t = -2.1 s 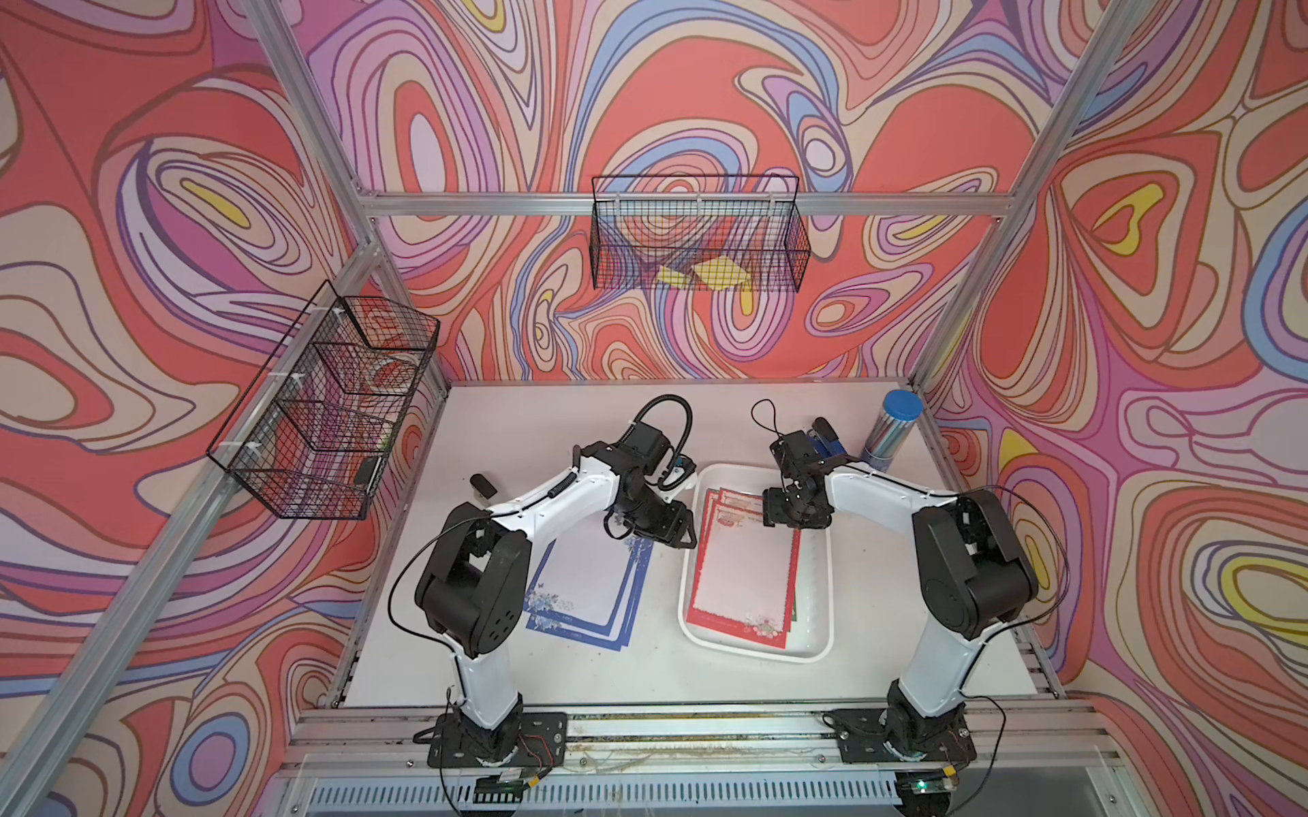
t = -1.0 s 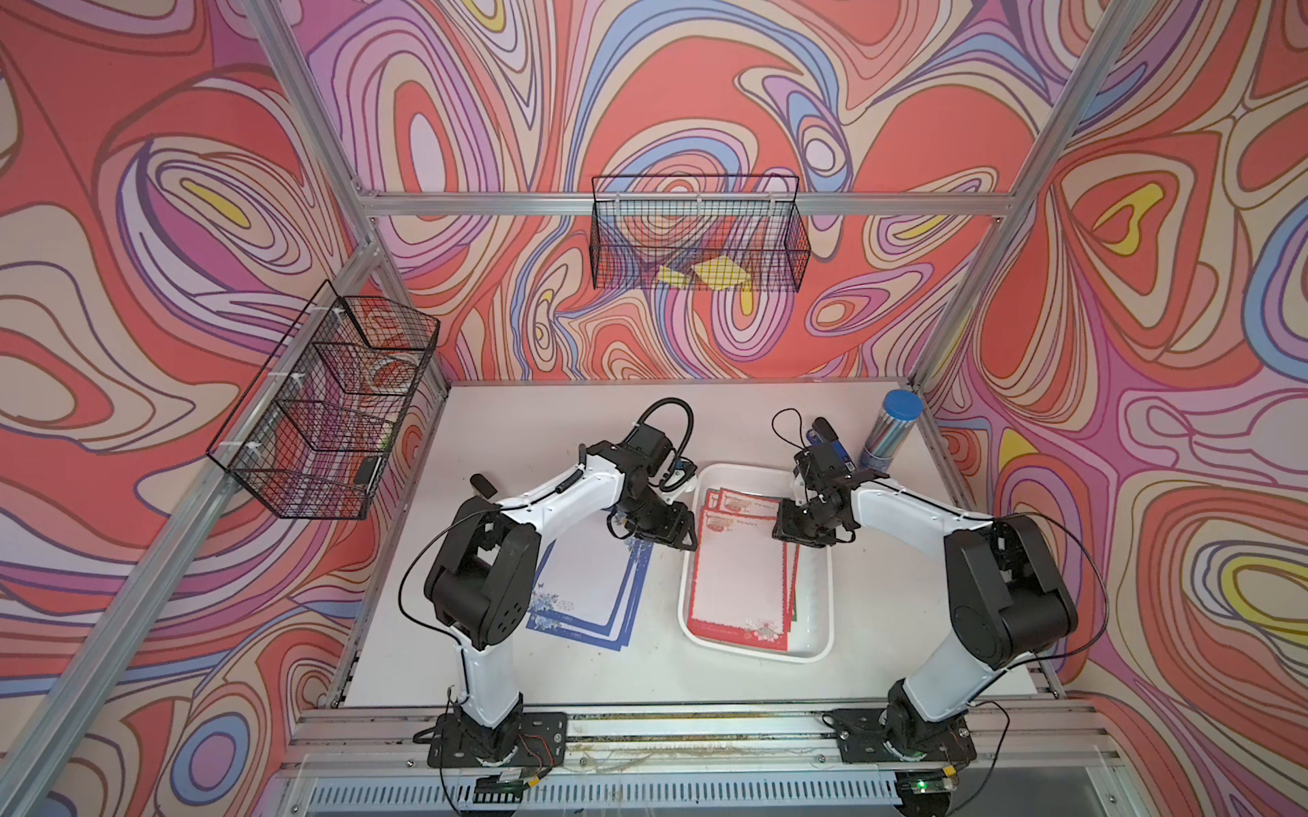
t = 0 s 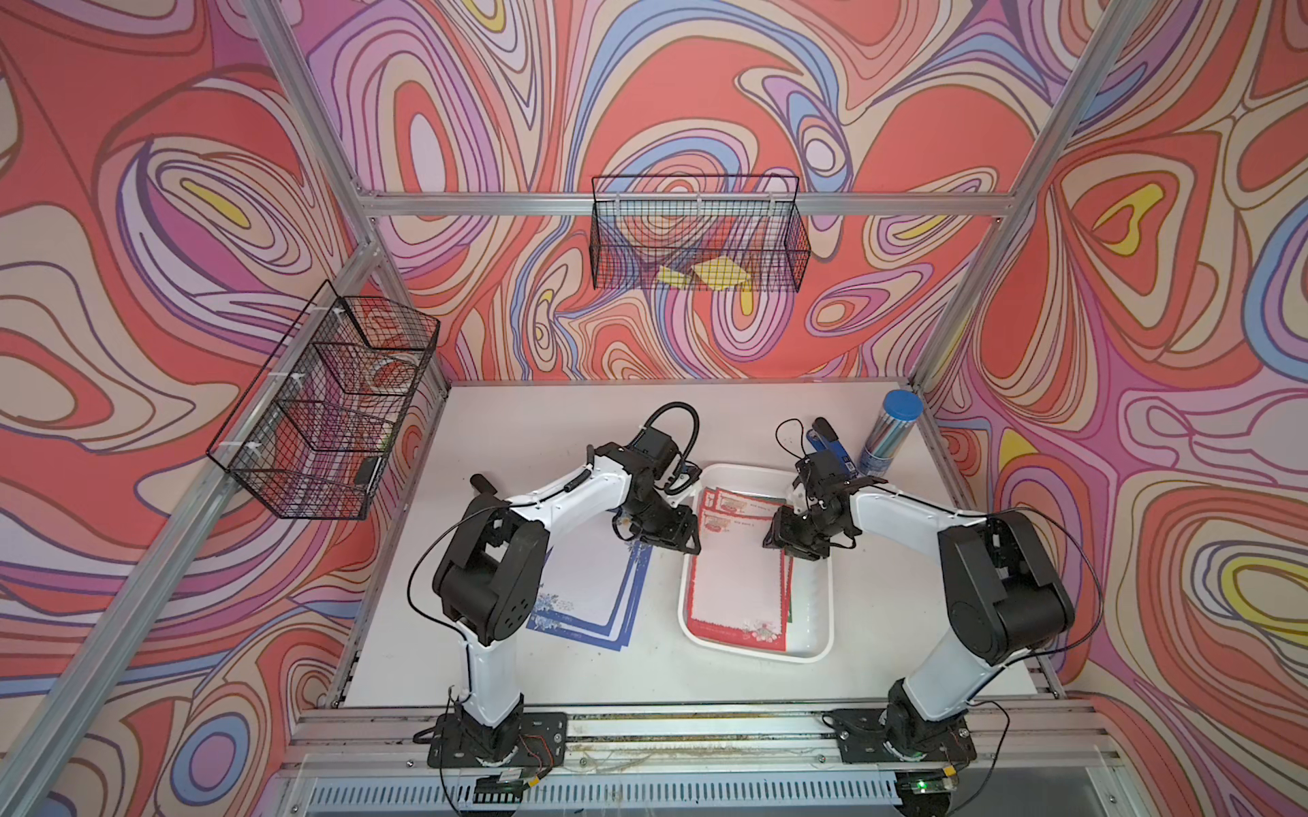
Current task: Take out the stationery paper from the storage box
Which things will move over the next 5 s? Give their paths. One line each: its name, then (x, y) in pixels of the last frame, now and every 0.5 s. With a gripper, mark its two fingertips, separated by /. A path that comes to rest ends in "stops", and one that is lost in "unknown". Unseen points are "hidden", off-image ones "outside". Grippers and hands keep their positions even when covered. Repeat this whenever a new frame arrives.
red-bordered stationery paper: (738, 578) (736, 580) (734, 581) (732, 582) (732, 582) (732, 582) (733, 582) (734, 582) (762, 552) (769, 528) (771, 502)
robot's left gripper: (679, 547)/(699, 552) (679, 549)/(699, 553) (679, 549)/(700, 554) (680, 550)/(701, 555) (680, 550)/(701, 555) (680, 551)/(701, 556) (680, 555)/(702, 560) (678, 552)/(700, 558) (672, 539)/(695, 547) (668, 521)/(692, 530) (648, 497)/(674, 511)
robot's right gripper: (764, 544)/(783, 552) (764, 543)/(778, 549) (765, 560)/(779, 566) (767, 564)/(774, 567) (768, 563)/(773, 565) (766, 561)/(770, 563) (764, 564)/(768, 566) (774, 568)/(774, 568) (804, 531)/(804, 531) (797, 506)/(797, 506) (789, 474)/(789, 474)

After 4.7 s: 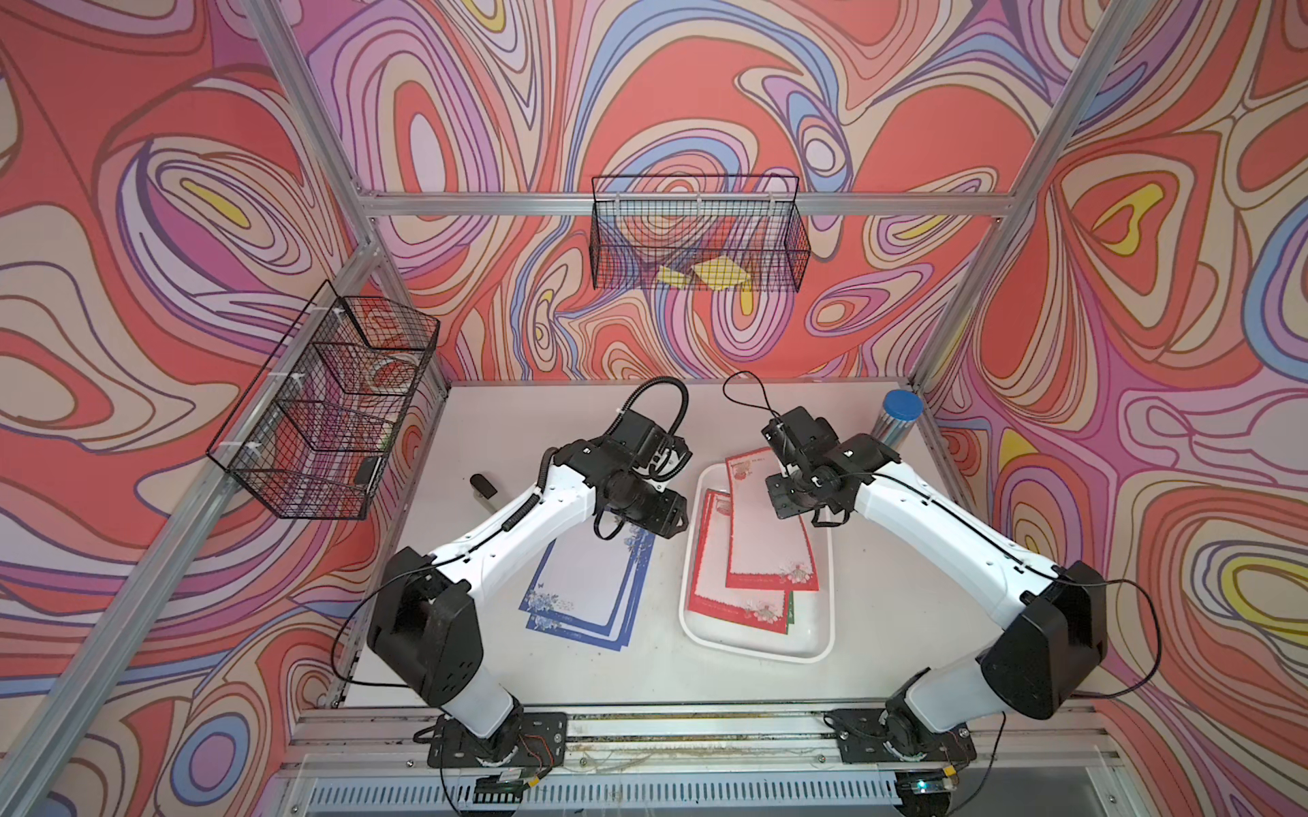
red-bordered stationery paper: (771, 519) (775, 492) (788, 468) (763, 440) (731, 457) (706, 487) (689, 498) (668, 501) (641, 506) (620, 516) (615, 535)
robot's left gripper: (662, 516)/(687, 526) (638, 486)/(667, 501) (637, 476)/(668, 493) (648, 479)/(675, 503) (637, 460)/(662, 489) (659, 486)/(669, 513) (662, 506)/(663, 508) (659, 503)/(659, 505) (621, 498)/(622, 498) (605, 511)/(606, 511) (610, 523)/(611, 523)
robot's right gripper: (791, 494)/(792, 494) (795, 471)/(796, 471) (810, 452)/(811, 452) (811, 440)/(811, 440) (800, 455)/(800, 454) (773, 478)/(773, 477) (760, 487)/(760, 486) (746, 483)/(765, 447) (745, 466)/(768, 432) (741, 470)/(764, 439) (735, 475)/(756, 446)

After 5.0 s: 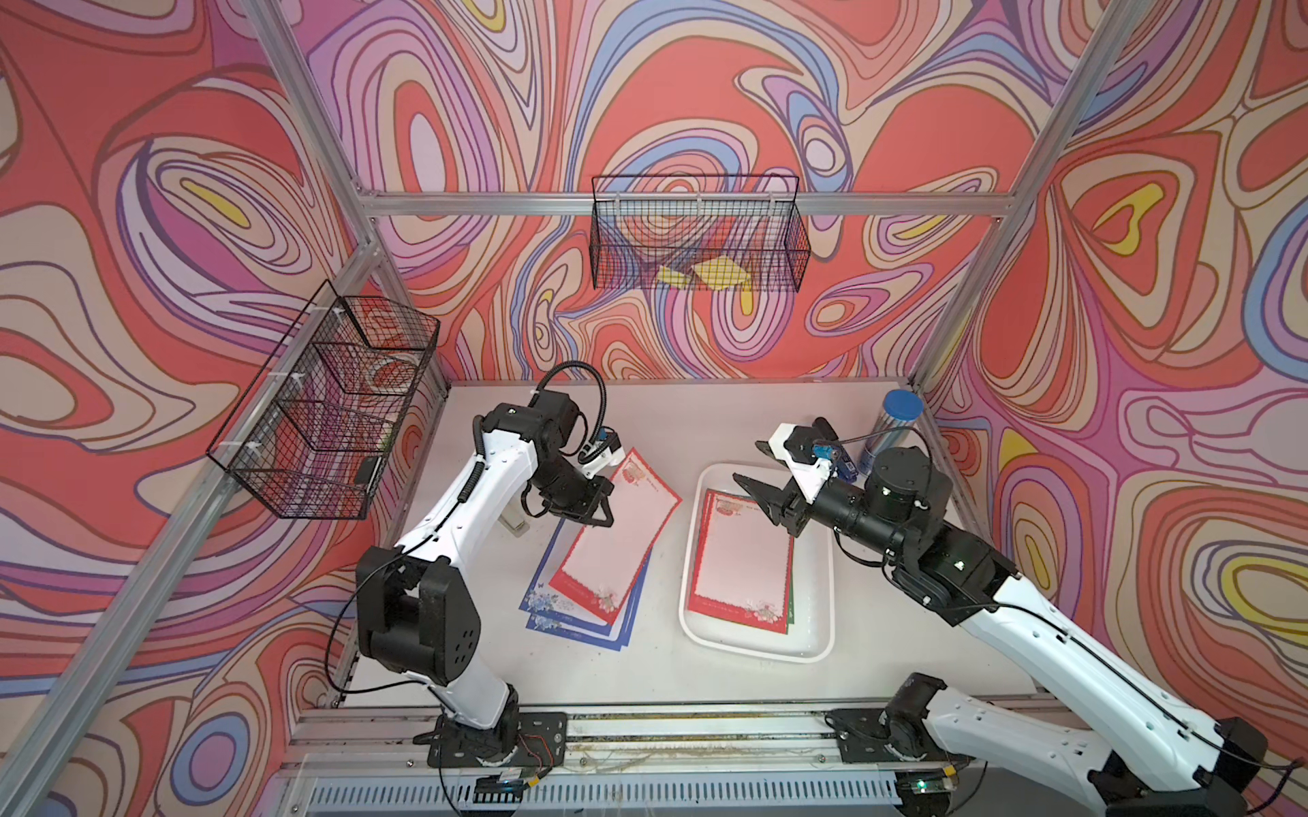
red-bordered stationery paper: (615, 535) (607, 537) (603, 545) (596, 544) (593, 547) (592, 552) (586, 557) (581, 561) stops
robot's left gripper: (610, 523)/(611, 523) (603, 524)/(603, 524) (598, 530)/(599, 530) (589, 527)/(590, 527) (584, 534)/(584, 534) (580, 535)/(580, 535) (576, 541)/(577, 541) (557, 547)/(575, 544) (533, 534)/(559, 534) (540, 491)/(567, 496) (655, 506)/(675, 526)
robot's right gripper: (735, 475)/(756, 446) (723, 480)/(742, 452) (718, 482)/(736, 456) (720, 481)/(737, 456) (719, 482)/(736, 457) (712, 474)/(728, 451) (711, 475)/(726, 453) (709, 478)/(723, 456) (732, 448)/(756, 433) (774, 485)/(791, 481) (777, 541)/(796, 543)

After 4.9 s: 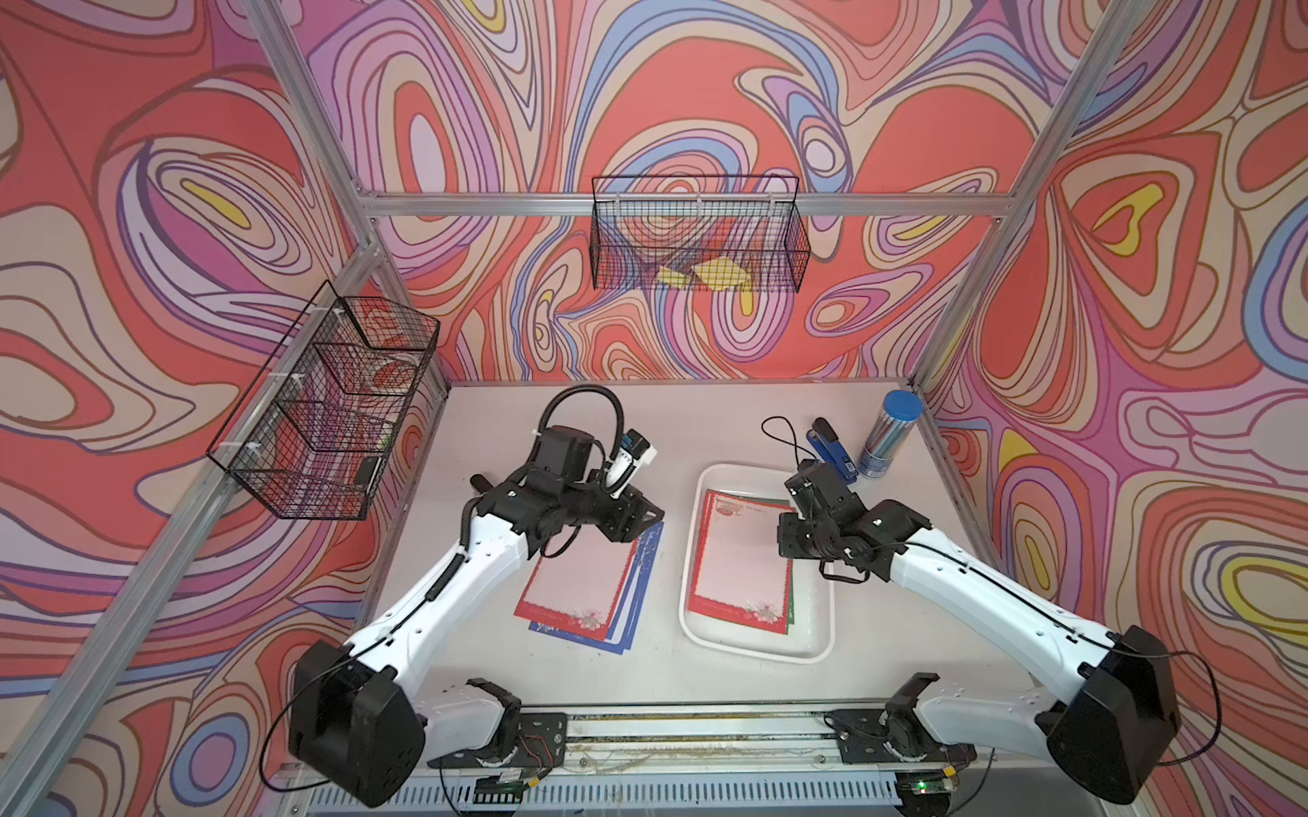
robot's left gripper: (639, 496)/(660, 514) (663, 520)/(686, 539) (663, 528)/(686, 543) (664, 529)/(687, 543) (664, 534)/(688, 548) (666, 538)/(690, 553) (671, 544)/(694, 559) (671, 550)/(693, 564) stops
robot's right gripper: (779, 534)/(798, 535) (777, 559)/(799, 564) (776, 565)/(795, 571) (773, 567)/(793, 574) (771, 567)/(790, 574) (770, 569)/(789, 576) (769, 564)/(784, 571) (765, 560)/(774, 564) (764, 550)/(768, 552) stops

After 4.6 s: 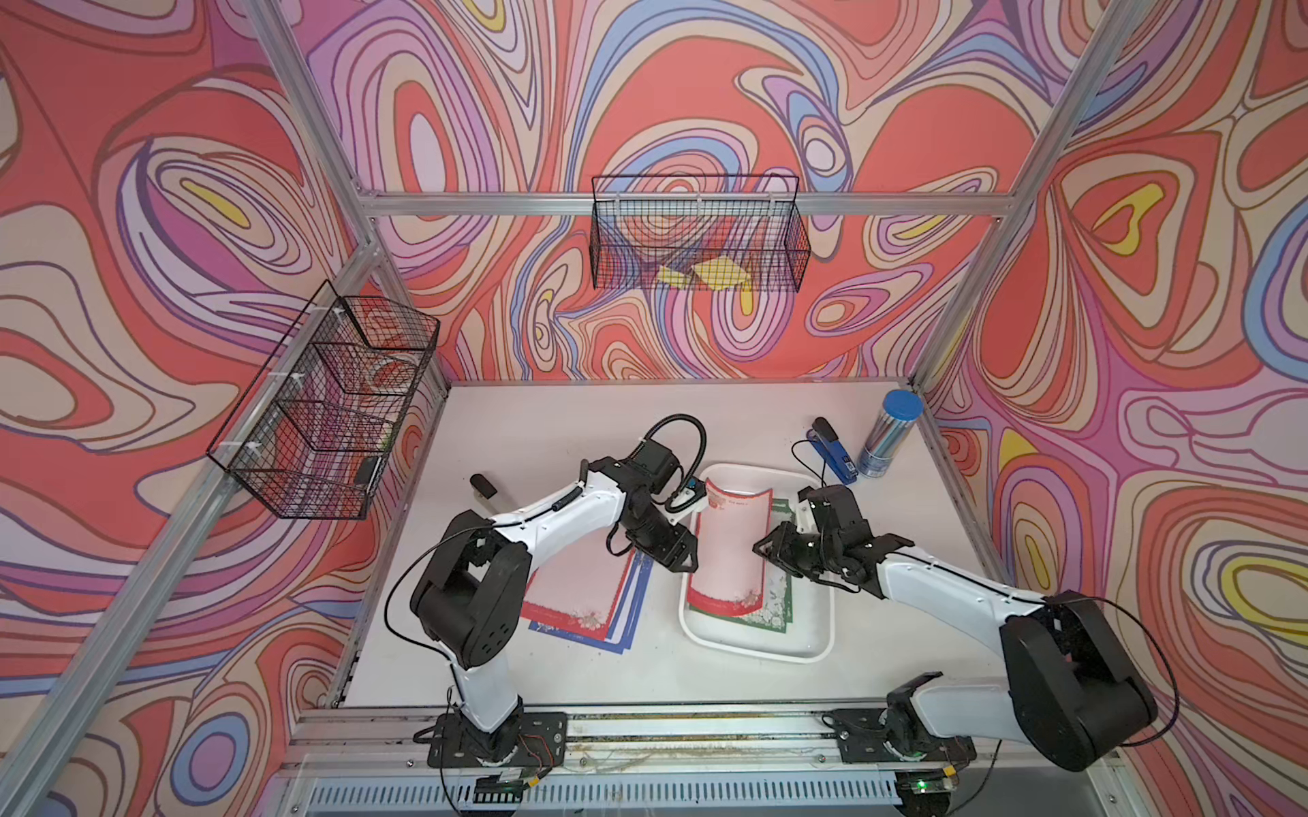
robot's right gripper: (754, 547)/(763, 553) (757, 556)/(762, 560) (759, 558)/(771, 566) (760, 555)/(782, 568) (764, 560)/(790, 574) (762, 561)/(788, 573) (762, 561)/(785, 573) (764, 561)/(781, 570) (761, 551)/(779, 560) (752, 541)/(756, 543) (743, 536)/(753, 543)

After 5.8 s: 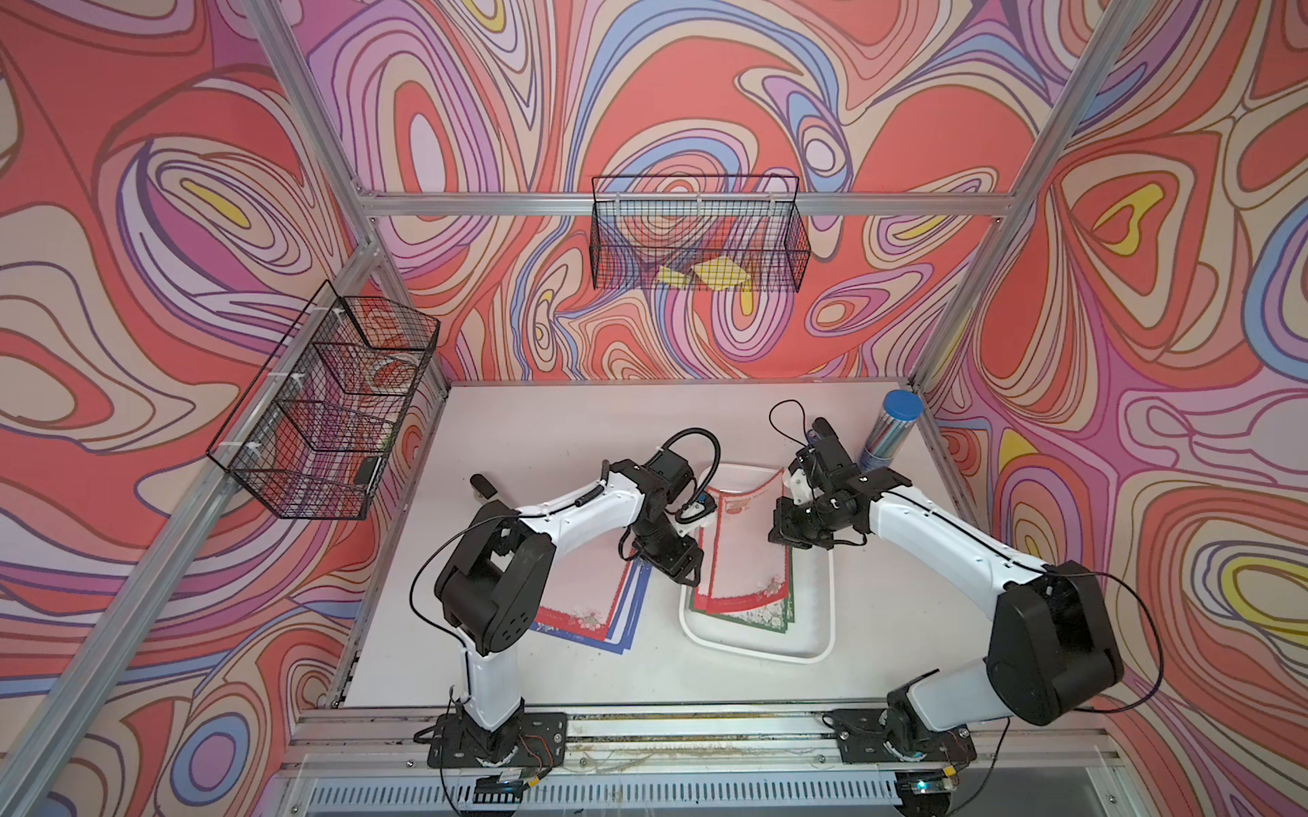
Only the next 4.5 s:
red-bordered stationery paper: (746, 543) (763, 556) (780, 569) (790, 576) (792, 573) (789, 524) (788, 441) (784, 408) (773, 429) (744, 447)
red-bordered stationery paper: (740, 547) (751, 554) (762, 561) stops
robot's left gripper: (675, 569)/(697, 584) (674, 569)/(697, 584) (674, 570)/(697, 585) (675, 571)/(697, 586) (675, 572)/(697, 587) (677, 562)/(699, 578) (695, 489)/(715, 514) (696, 445)/(712, 485) (668, 435)/(685, 480) (689, 481)/(691, 494)
robot's right gripper: (771, 538)/(771, 538) (778, 551)/(778, 551) (805, 557)/(806, 557) (813, 565)/(821, 565) (824, 568)/(826, 567) (800, 518)/(800, 518) (808, 439)/(808, 439) (812, 426)/(812, 426) (806, 449)/(806, 449) (778, 458)/(778, 458)

